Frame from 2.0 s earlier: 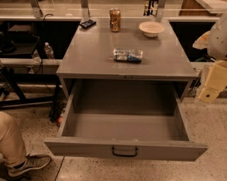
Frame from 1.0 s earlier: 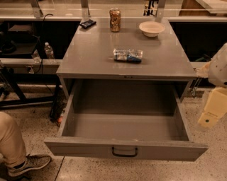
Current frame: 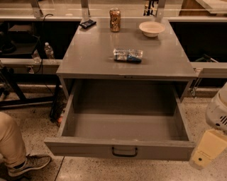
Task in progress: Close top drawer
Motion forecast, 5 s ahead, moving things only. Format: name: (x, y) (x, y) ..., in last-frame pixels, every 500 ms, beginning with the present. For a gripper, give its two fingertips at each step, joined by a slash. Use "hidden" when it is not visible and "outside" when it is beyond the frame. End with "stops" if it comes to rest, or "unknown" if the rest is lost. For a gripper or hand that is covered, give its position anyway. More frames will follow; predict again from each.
grey drawer with black handle: (125, 118) (125, 118) (125, 118) (125, 118) (125, 118) (125, 118) (125, 115) (125, 115) (125, 113) (125, 108) (125, 104)
robot gripper with yellow fingers: (196, 167)/(193, 159) (196, 158)/(192, 151) (198, 154)/(194, 147) (189, 162)/(185, 155) (179, 171)/(176, 163) (168, 173)/(166, 165) (153, 164)/(152, 156) (153, 163)/(152, 155) (155, 154)/(155, 147) (154, 146)/(153, 139) (151, 138)/(151, 132)

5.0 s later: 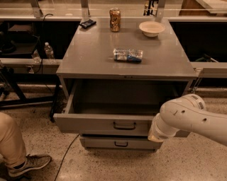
grey drawer with black handle: (125, 104) (125, 102) (125, 100) (125, 98) (125, 94) (125, 93) (125, 93) (125, 92) stops
robot gripper with yellow fingers: (151, 138)/(151, 132) (150, 132)/(151, 126) (149, 127)/(150, 120) (149, 120)/(150, 114) (152, 114)/(153, 108) (152, 111)/(152, 105) (152, 111)/(152, 105) (151, 109)/(152, 103) (151, 107)/(151, 102) (150, 106)/(150, 100) (149, 106)/(150, 100)

